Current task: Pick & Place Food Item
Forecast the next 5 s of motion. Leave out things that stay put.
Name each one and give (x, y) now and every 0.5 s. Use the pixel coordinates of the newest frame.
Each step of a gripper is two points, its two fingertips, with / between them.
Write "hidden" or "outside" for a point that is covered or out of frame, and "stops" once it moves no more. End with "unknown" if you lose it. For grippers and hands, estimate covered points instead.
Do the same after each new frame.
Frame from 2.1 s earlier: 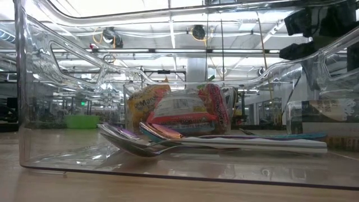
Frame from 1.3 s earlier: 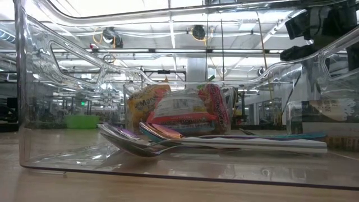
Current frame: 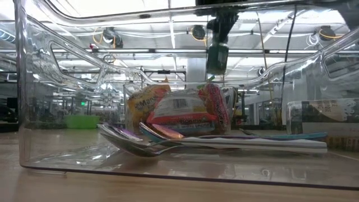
small dark jar: (217, 59) (195, 52) (173, 46) (182, 83) hidden hidden hidden hidden hidden hidden hidden
robot's right gripper: (223, 39)/(219, 43) (203, 56)/(204, 58) (180, 33)/(184, 39) (189, 65)/(192, 69) (198, 87)/(200, 89) (210, 101)/(213, 102) (212, 102)/(215, 103) (212, 100)/(215, 102) (207, 79)/(211, 81) (201, 31)/(205, 40) (187, 9)/(190, 23)

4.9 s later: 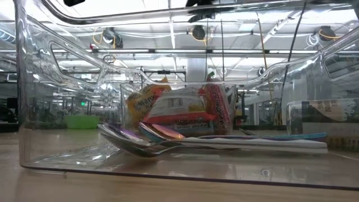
robot's right gripper: (191, 6)/(193, 20) (219, 32)/(219, 45) (276, 34)/(278, 50) (294, 73)/(287, 81) (299, 113)/(293, 118) (302, 134)/(295, 136) (298, 130)/(296, 130) (274, 97)/(274, 97) (293, 98)/(287, 104) (292, 118)/(283, 121) (294, 137)/(285, 137)

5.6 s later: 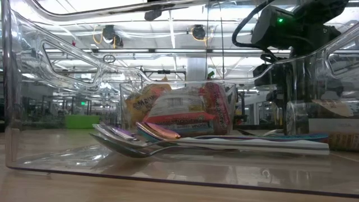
dark metal spoon: (265, 134) (272, 134) (279, 134) (278, 133) (276, 133) (274, 133) (274, 133) (274, 133) (275, 128) (279, 101) (262, 46)
robot's left gripper: (189, 1)/outside (188, 2)/outside (188, 2)/outside outside stops
robot's right gripper: (285, 137)/(284, 137) (279, 130)/(279, 130) (273, 108)/(273, 108) (247, 58)/(247, 58) (262, 62)/(261, 63) (284, 92)/(275, 98) (290, 124)/(276, 124) (285, 129)/(273, 128) (290, 136)/(283, 135) (277, 116)/(277, 116) (251, 30)/(251, 30)

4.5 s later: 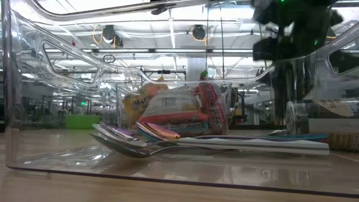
dark metal spoon: (279, 101) (262, 46) (240, 10) (218, 7) (213, 7) (213, 7) (213, 6) (213, 4) hidden hidden hidden
robot's right gripper: (277, 116)/(277, 116) (251, 30)/(251, 30) outside outside outside outside outside outside outside outside outside

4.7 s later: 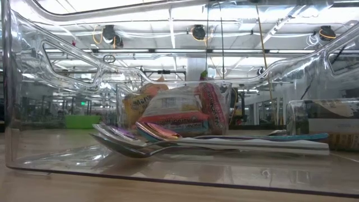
dark metal spoon: hidden hidden hidden hidden hidden hidden hidden hidden (181, 40) (185, 65) (176, 65)
robot's right gripper: outside outside outside outside outside outside outside outside (246, 45)/(246, 45) (267, 83)/(267, 83) (257, 81)/(257, 81)

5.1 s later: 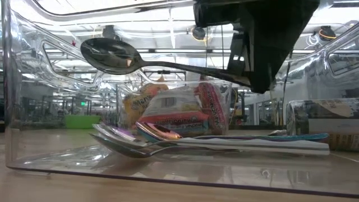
dark metal spoon: (174, 63) (142, 115) (123, 145) stops
robot's right gripper: (254, 78)/(253, 79) (236, 48)/(233, 66) outside outside outside outside (293, 31)/(288, 40) (310, 59)/(313, 66) (324, 98)/(333, 107) (312, 102)/(322, 110) (318, 103)/(328, 111)

